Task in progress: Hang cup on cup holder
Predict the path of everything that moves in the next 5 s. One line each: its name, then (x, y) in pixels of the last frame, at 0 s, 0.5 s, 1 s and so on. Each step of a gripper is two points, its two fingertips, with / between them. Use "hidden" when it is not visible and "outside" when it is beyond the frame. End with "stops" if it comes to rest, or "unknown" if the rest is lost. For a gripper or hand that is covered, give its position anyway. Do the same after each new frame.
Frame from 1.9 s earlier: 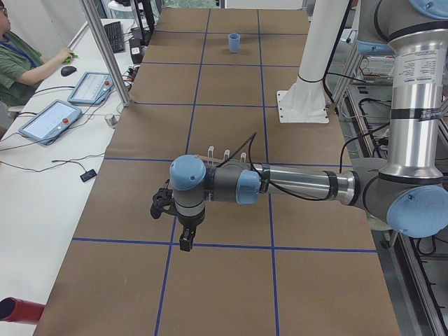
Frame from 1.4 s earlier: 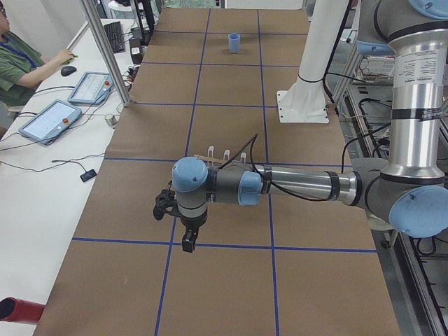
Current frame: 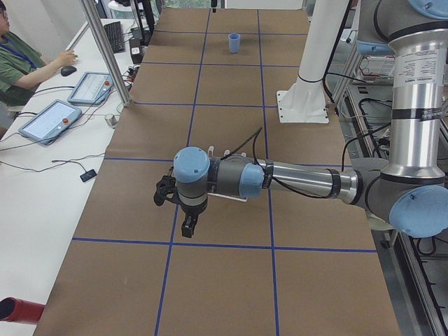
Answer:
light blue cup: (234, 43) (234, 43) (234, 43) (234, 43) (233, 43) (232, 43) (228, 41) (218, 37) (214, 33) (218, 33) (226, 34)
robot's left gripper: (191, 232)/(199, 208) (191, 232)/(200, 207) (191, 231)/(199, 207) (191, 232)/(199, 208) (191, 232)/(199, 208) (191, 232)/(199, 208) (190, 231)/(199, 207) (178, 212)/(190, 190) (172, 177)/(180, 154) (186, 127)/(190, 105) (196, 88)/(197, 66)
robot's right gripper: (215, 13)/(214, 8) (224, 25)/(220, 22) (229, 31)/(224, 28) (232, 36)/(226, 33) (233, 38)/(228, 35) (231, 39)/(230, 39) (227, 36)/(227, 36) (217, 32)/(216, 32) (212, 29)/(212, 29) (217, 31)/(217, 32) (227, 36)/(227, 37)

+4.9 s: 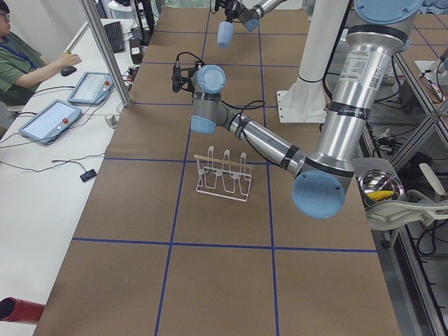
light blue cup: (225, 34) (229, 31) (233, 28) (236, 24) (237, 24) (238, 23) (239, 23) (239, 24) (239, 24) (237, 26) (236, 27)
robot's left gripper: (194, 96)/(195, 74) (211, 65)/(209, 43) (220, 49)/(216, 29) (228, 48)/(224, 28) (233, 44)/(229, 24) (235, 41)/(231, 22) stops
robot's right gripper: (226, 35)/(225, 36) (231, 36)/(231, 37) (234, 33)/(234, 34) (236, 31)/(236, 31) (236, 31)/(236, 31) (238, 32)/(237, 33) (238, 32)/(238, 33) (238, 33)/(238, 33) (239, 33)/(239, 34) (241, 25)/(239, 38) (235, 23)/(232, 40)

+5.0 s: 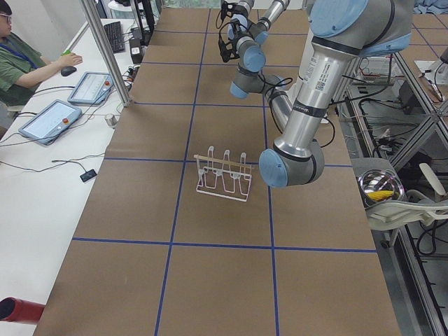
light blue cup: (236, 27) (222, 38) (207, 50) (190, 67) (193, 89) (198, 110) (200, 118) (203, 126) (205, 134) (204, 141) (205, 144)
robot's left gripper: (237, 39)/(233, 24) (222, 47)/(219, 31) (204, 55)/(204, 39) (189, 71)/(192, 56) (189, 89)/(193, 77) (194, 111)/(198, 100) (199, 123)/(202, 113) (202, 129)/(204, 119) (201, 134)/(203, 124) (199, 141)/(201, 131) (201, 145)/(203, 135)
robot's right gripper: (234, 23)/(231, 40) (212, 34)/(209, 44) (192, 30)/(190, 30) (187, 24)/(186, 19) (198, 23)/(197, 16) (209, 19)/(208, 12) (215, 17)/(214, 9) stops

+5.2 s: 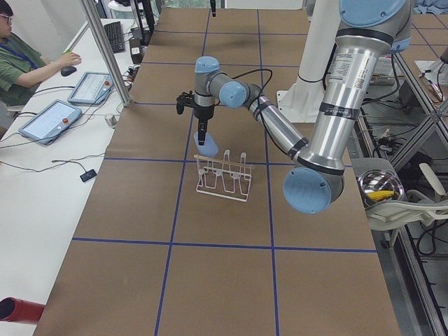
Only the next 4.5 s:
light blue cup: (206, 145) (209, 151) (213, 157) (213, 158) (213, 158) hidden hidden hidden (213, 158) (213, 158)
robot's left gripper: (202, 146)/(203, 135) (202, 148)/(203, 138) (202, 149)/(204, 136) (201, 145)/(204, 131) (184, 157)/(192, 142) (173, 204)/(181, 184) (175, 233)/(180, 209) (189, 248)/(191, 223) (192, 241)/(193, 216) (192, 240)/(194, 215)
robot's right gripper: (215, 18)/(214, 11) (215, 18)/(214, 11) (215, 17)/(214, 10) (215, 16)/(214, 9) (216, 14)/(215, 7) (217, 12)/(218, 6) (221, 10)/(222, 5) stops

